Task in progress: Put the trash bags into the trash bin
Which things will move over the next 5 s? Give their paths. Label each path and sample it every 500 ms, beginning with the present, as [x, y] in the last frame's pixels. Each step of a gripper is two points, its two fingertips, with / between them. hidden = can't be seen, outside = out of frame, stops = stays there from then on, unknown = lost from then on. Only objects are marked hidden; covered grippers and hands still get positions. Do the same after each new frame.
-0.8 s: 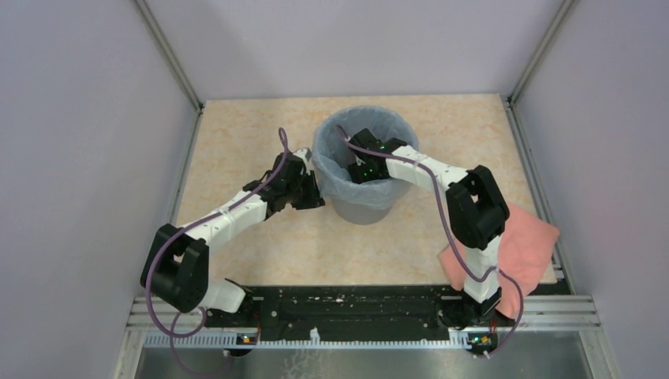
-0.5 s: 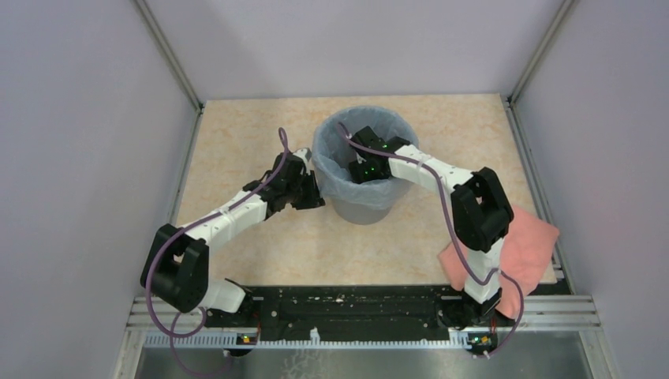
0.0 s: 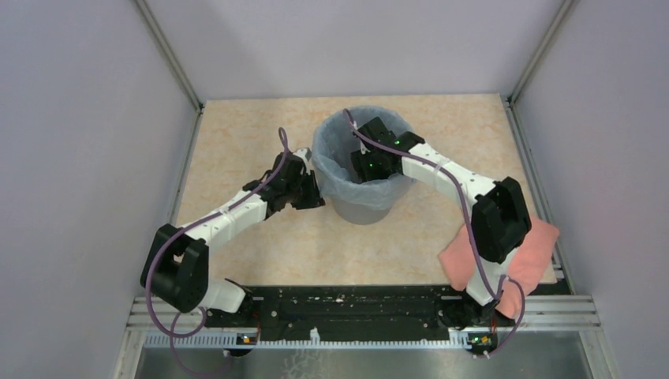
robot's left gripper: [321, 203]/[324, 203] [313, 200]/[319, 199] [291, 183]/[312, 183] [299, 161]/[326, 163] [311, 161]/[336, 161] [308, 163]/[324, 164] [316, 161]/[321, 161] [307, 162]/[320, 163] [295, 158]/[322, 162] [290, 156]/[317, 161] [290, 157]/[317, 163]
robot's right gripper: [363, 187]/[378, 181] [358, 165]/[377, 159] [371, 150]/[398, 144] [393, 148]/[428, 146] [383, 151]/[415, 151] [383, 155]/[415, 154] [383, 155]/[415, 155] [388, 151]/[421, 149] [409, 138]/[445, 135] [420, 146]/[455, 142] [420, 146]/[456, 142]

